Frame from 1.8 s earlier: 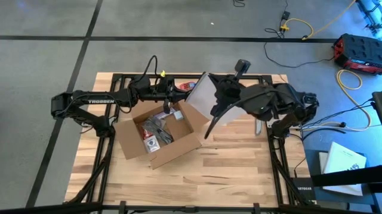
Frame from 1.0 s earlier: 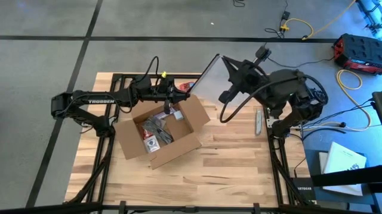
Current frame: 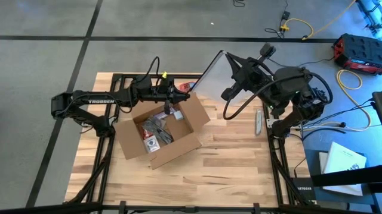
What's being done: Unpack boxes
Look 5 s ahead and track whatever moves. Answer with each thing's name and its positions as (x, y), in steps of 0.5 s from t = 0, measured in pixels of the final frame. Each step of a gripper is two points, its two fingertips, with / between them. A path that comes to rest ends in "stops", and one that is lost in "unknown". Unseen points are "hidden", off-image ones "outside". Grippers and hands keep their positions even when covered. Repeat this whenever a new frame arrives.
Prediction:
translucent zipper pouch: (224, 81) (215, 86) (205, 91) (200, 97) (203, 103) (205, 110) (206, 115) (207, 116) (207, 119) (207, 121) (207, 122)
robot's left gripper: (190, 96)/(190, 96) (190, 97)/(190, 97) (190, 97)/(190, 97) (190, 98)/(190, 98) (190, 102)/(190, 102) (184, 122)/(184, 122) (181, 132)/(181, 132) (180, 132)/(180, 132) (180, 135)/(180, 135) (177, 140)/(177, 140) (176, 142)/(176, 142)
robot's right gripper: (226, 53)/(226, 53) (230, 51)/(230, 51) (219, 66)/(223, 59) (216, 71)/(225, 55) (208, 71)/(216, 53) (196, 85)/(199, 68) (194, 119)/(188, 105) (186, 119)/(180, 109) (187, 129)/(180, 120) (183, 131)/(177, 124) (185, 127)/(180, 120)

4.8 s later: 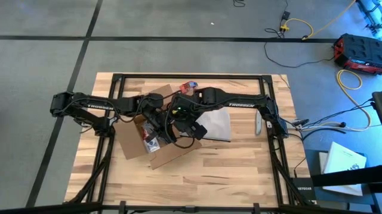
translucent zipper pouch: (207, 122) (207, 122) (207, 122) (206, 125) (206, 133) (202, 133) (198, 133) (199, 120) (199, 108) (199, 107) (200, 112)
robot's left gripper: (176, 142)/(176, 142) (176, 144)/(176, 144) (176, 144)/(176, 144) (176, 144)/(176, 144) (176, 143)/(176, 143) (176, 143)/(176, 143) (177, 142)/(177, 142) (178, 141)/(178, 141) (180, 135)/(180, 135) (185, 122)/(185, 122) (185, 120)/(185, 120)
robot's right gripper: (182, 132)/(176, 126) (191, 113)/(188, 105) (191, 96)/(191, 89) (187, 112)/(186, 106) (188, 129)/(183, 122) (192, 129)/(190, 126) (183, 117)/(183, 117) (188, 98)/(188, 98) (184, 93)/(184, 93) (194, 98)/(194, 98) (188, 99)/(186, 91)

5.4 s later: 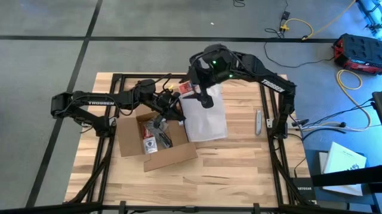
translucent zipper pouch: (202, 113) (203, 114) (206, 114) (208, 115) (209, 117) (209, 116) (210, 113) (212, 109) (213, 103) (213, 98) (215, 95)
robot's right gripper: (183, 98)/(179, 84) (179, 106)/(175, 93) (185, 110)/(182, 103) (185, 107)/(184, 104) (188, 104)/(188, 104) (192, 100)/(192, 100) (197, 93)/(197, 93) (202, 86)/(202, 86) (203, 79)/(203, 79) (203, 72)/(203, 72) (207, 67)/(207, 67)

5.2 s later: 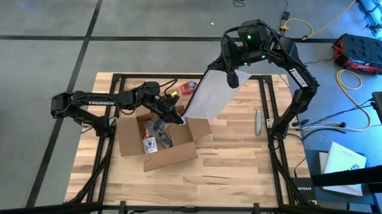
translucent zipper pouch: (215, 94) (215, 92) (215, 90) (215, 87) (217, 88) (217, 88) (216, 88) (225, 93) (233, 97) (238, 102) (221, 102)
robot's left gripper: (183, 124)/(183, 124) (183, 124)/(183, 124) (183, 124)/(183, 124) (186, 119)/(184, 123) (190, 109)/(185, 121) (191, 107)/(185, 122) (184, 114)/(182, 126) (179, 96)/(181, 111) (172, 73)/(179, 89) (178, 84)/(181, 100) (183, 82)/(185, 100)
robot's right gripper: (208, 67)/(208, 67) (208, 67)/(208, 67) (207, 65)/(207, 65) (207, 66)/(207, 66) (207, 68)/(207, 68) (207, 68)/(207, 68) (207, 68)/(207, 68) (209, 71)/(209, 71) (217, 80)/(217, 80) (219, 88)/(219, 88) (211, 87)/(211, 87)

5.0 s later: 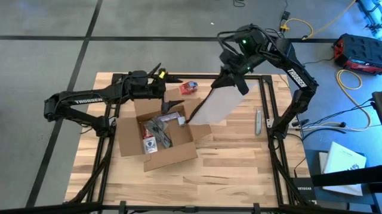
translucent zipper pouch: (221, 102) (215, 101) (211, 100) (211, 100) (211, 100) (212, 100) stops
robot's left gripper: (183, 82)/(185, 100) (186, 78)/(189, 95) (186, 80)/(190, 96) (186, 84)/(188, 99) (186, 91)/(186, 105) (185, 92)/(186, 106) (184, 92)/(186, 106) (181, 93)/(181, 107) (183, 96)/(183, 110) stops
robot's right gripper: (211, 87)/(211, 87) (204, 87)/(204, 87) (200, 82)/(200, 82) stops

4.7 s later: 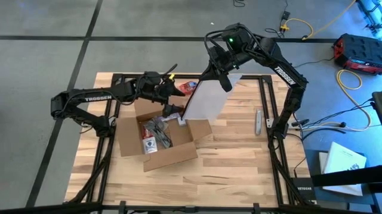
robot's left gripper: (185, 96)/(186, 110) (185, 93)/(185, 107) (184, 90)/(185, 104) (184, 90)/(185, 104) (186, 94)/(186, 108) (189, 100)/(188, 113) (184, 102)/(184, 114) stops

